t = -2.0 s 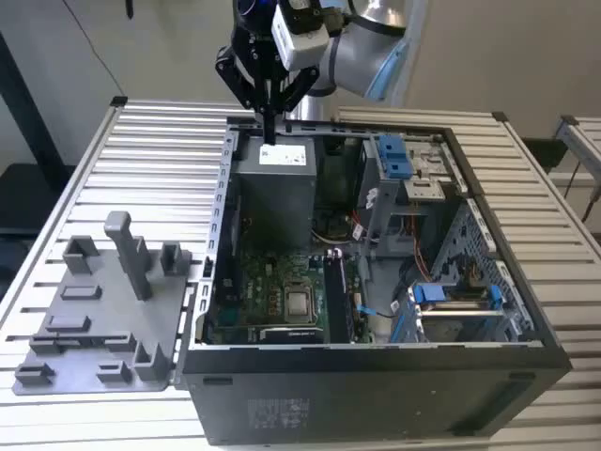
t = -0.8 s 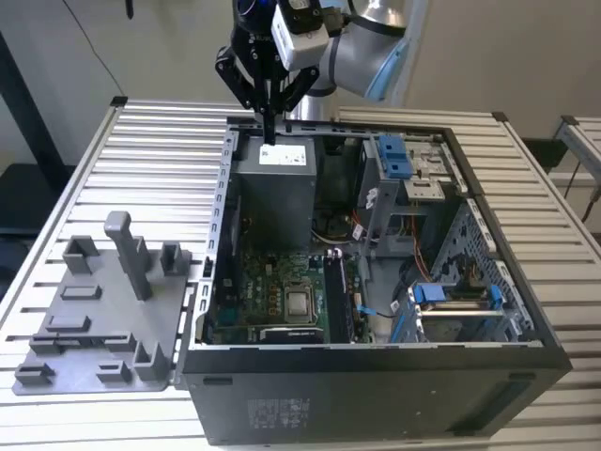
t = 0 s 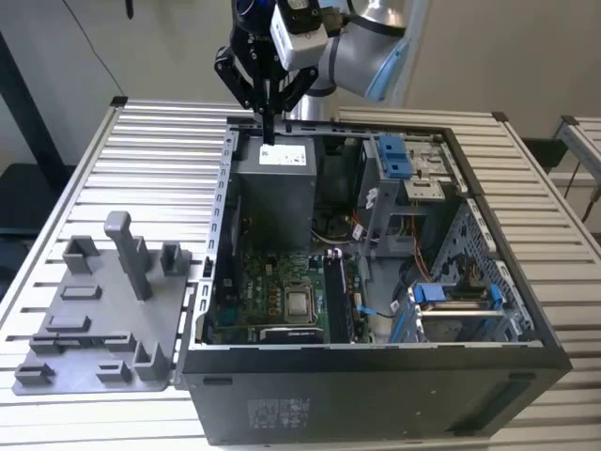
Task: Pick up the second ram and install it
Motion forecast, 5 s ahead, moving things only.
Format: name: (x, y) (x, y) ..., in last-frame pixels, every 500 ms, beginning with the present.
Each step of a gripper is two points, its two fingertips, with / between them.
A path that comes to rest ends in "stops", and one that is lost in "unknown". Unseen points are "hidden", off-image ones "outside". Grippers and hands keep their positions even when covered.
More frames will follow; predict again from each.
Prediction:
black two-finger gripper: (266, 144)/(271, 144) (261, 144)/(266, 144) (255, 144)/(261, 144) (250, 144)/(256, 144) (245, 144)/(252, 144) (240, 144)/(247, 144) (235, 144)/(242, 144) (230, 144)/(236, 144) (224, 144)/(230, 144) (218, 144)/(224, 144) (212, 144)/(218, 144)

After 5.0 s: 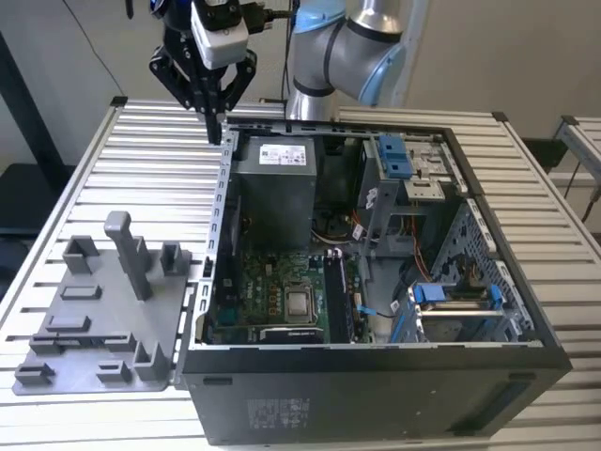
black two-finger gripper: (212, 144)/(218, 144) (205, 144)/(211, 144) (199, 143)/(205, 143) (193, 143)/(199, 143) (184, 143)/(191, 143) (175, 143)/(182, 143) (167, 143)/(173, 143) (158, 143)/(165, 143) (151, 143)/(157, 143) (143, 143)/(149, 143) (135, 143)/(141, 143)

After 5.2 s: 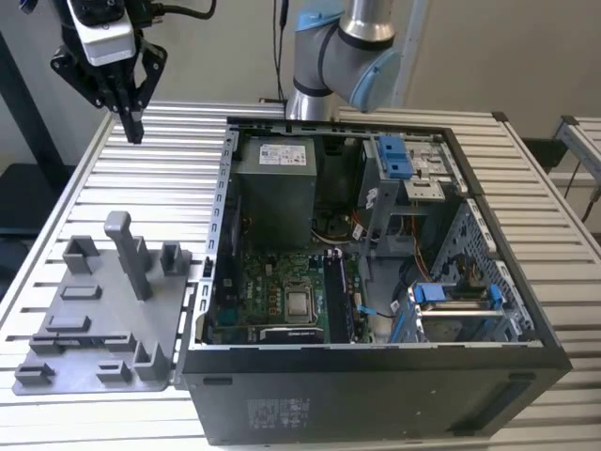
black two-finger gripper: (131, 143)/(138, 143) (124, 143)/(130, 143) (115, 143)/(121, 143) (106, 143)/(112, 143) (97, 142)/(102, 142) (89, 142)/(95, 142) (80, 142)/(87, 142) (77, 142)/(84, 142) (75, 144)/(81, 144) (73, 147)/(79, 147) (65, 150)/(72, 150)

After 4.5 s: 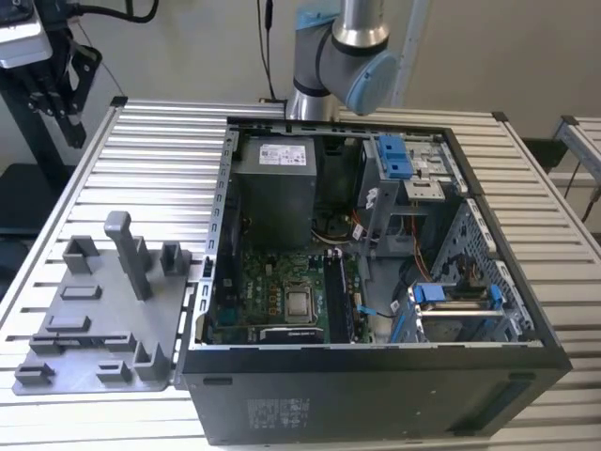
black two-finger gripper: (73, 147)/(79, 147) (65, 150)/(72, 150) (59, 156)/(66, 156) (54, 164)/(61, 164) (48, 175)/(54, 175) (41, 185)/(47, 185) (34, 195)/(41, 195) (27, 204)/(34, 204) (21, 213)/(27, 213) (14, 221)/(20, 221) (8, 228)/(15, 228)

